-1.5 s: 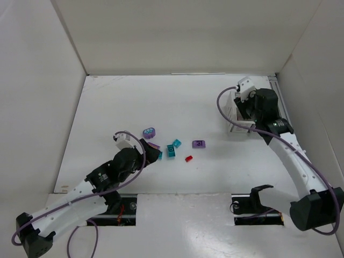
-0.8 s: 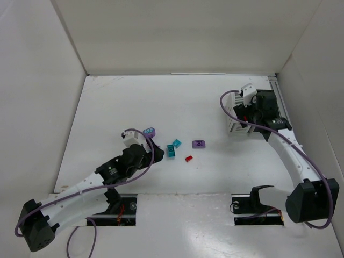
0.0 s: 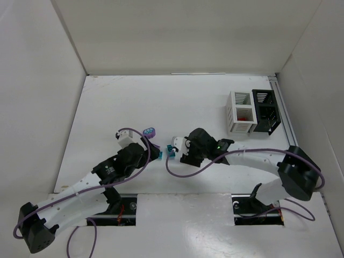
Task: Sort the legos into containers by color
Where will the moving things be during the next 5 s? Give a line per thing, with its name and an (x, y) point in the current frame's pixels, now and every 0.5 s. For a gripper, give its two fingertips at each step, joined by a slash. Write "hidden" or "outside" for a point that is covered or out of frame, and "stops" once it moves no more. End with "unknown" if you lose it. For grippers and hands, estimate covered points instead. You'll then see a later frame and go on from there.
robot's left gripper: (143, 157)/(158, 149) (143, 159)/(158, 150) (143, 159)/(158, 150) (143, 160)/(159, 152) (141, 153)/(157, 145) (140, 147)/(157, 140) (141, 147)/(158, 140) (139, 155)/(154, 146) (138, 157)/(153, 148) stops
robot's right gripper: (188, 161)/(191, 149) (184, 158)/(185, 150) (185, 157)/(187, 148) (191, 155)/(192, 152) (220, 121)/(222, 118) (241, 113)/(249, 108) (202, 128)/(211, 114) (170, 153)/(181, 142) (166, 151)/(175, 144) (163, 153)/(172, 145) (166, 152)/(170, 148)

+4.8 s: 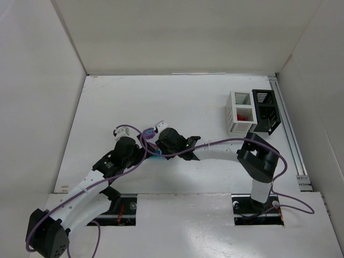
small teal square lego brick: hidden hidden hidden (177, 143) (177, 143) (177, 143) hidden hidden hidden hidden (263, 101)
robot's left gripper: (139, 157)/(154, 149) (139, 158)/(154, 150) (140, 155)/(155, 147) (142, 142)/(158, 133) (142, 142)/(157, 133) (137, 148)/(152, 138) (135, 154)/(150, 144) (130, 154)/(144, 143) (129, 155)/(143, 143) (128, 152)/(143, 140) (127, 148)/(142, 136)
robot's right gripper: (164, 152)/(170, 147) (166, 147)/(171, 143) (235, 98)/(242, 97) (263, 90)/(270, 89) (260, 88)/(275, 85) (207, 104)/(218, 91) (176, 150)/(181, 136) (176, 149)/(180, 142) (179, 136)/(182, 132) (245, 97)/(251, 95) (261, 96)/(271, 94)

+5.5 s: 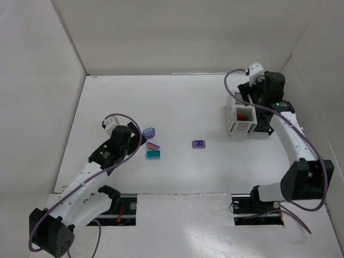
long teal lego brick: (153, 154) (153, 154) (153, 154) (149, 154) (147, 156) (147, 156) (173, 123) hidden hidden (265, 99) (262, 99)
robot's left gripper: (129, 147)/(144, 136) (129, 147)/(144, 136) (127, 149)/(141, 137) (125, 148)/(139, 136) (123, 148)/(137, 135) (123, 150)/(137, 137) (124, 149)/(138, 137) (129, 144)/(144, 133) (134, 138)/(150, 128) stops
robot's right gripper: (244, 95)/(260, 87) (184, 143)/(187, 127) (162, 172)/(162, 157) (154, 166)/(155, 152) (151, 160)/(148, 145) (148, 160)/(145, 153) (154, 154)/(152, 147) (239, 89)/(244, 84) (264, 91)/(270, 89) (260, 96)/(274, 90) (205, 121)/(212, 105)

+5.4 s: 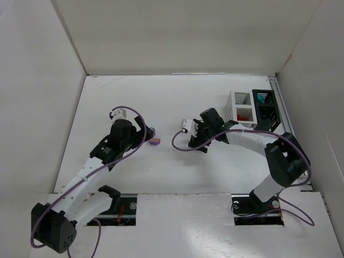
purple and orange curved lego: (154, 141) (154, 141) (154, 141) (154, 141) (154, 141) (152, 139) (153, 135) (168, 126) hidden hidden (263, 119)
robot's left gripper: (137, 140)/(152, 131) (138, 141)/(153, 132) (139, 140)/(154, 132) (140, 140)/(156, 132) (138, 138)/(153, 129) (125, 144)/(138, 130) (123, 146)/(136, 132) (127, 144)/(140, 131) (133, 144)/(148, 133) (135, 141)/(149, 131) (132, 140)/(146, 129)
robot's right gripper: (195, 149)/(198, 134) (199, 143)/(200, 138) (249, 105)/(255, 101) (260, 112)/(274, 106) (212, 114)/(221, 99) (161, 147)/(162, 133) (155, 142)/(156, 137) (188, 116)/(191, 112) (268, 116)/(273, 115) (265, 119)/(275, 116) (209, 114)/(217, 101)

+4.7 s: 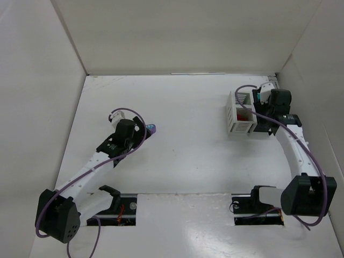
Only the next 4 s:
rounded purple lego with blue flower: (149, 129) (149, 129) (149, 128) (146, 127) (177, 106) hidden hidden (263, 116) hidden
robot's left gripper: (135, 141)/(149, 131) (128, 140)/(142, 129) (123, 145)/(136, 132) (121, 146)/(135, 133) (122, 146)/(135, 133) (133, 134)/(148, 123) (136, 126)/(151, 116) (133, 124)/(149, 114) (125, 131)/(140, 120)
robot's right gripper: (264, 116)/(275, 113) (176, 125)/(178, 111) (151, 131)/(149, 117) (147, 133)/(145, 122) (157, 127)/(157, 119) (253, 100)/(263, 95) (261, 113)/(270, 110) (258, 111)/(276, 104) (255, 116)/(277, 107)

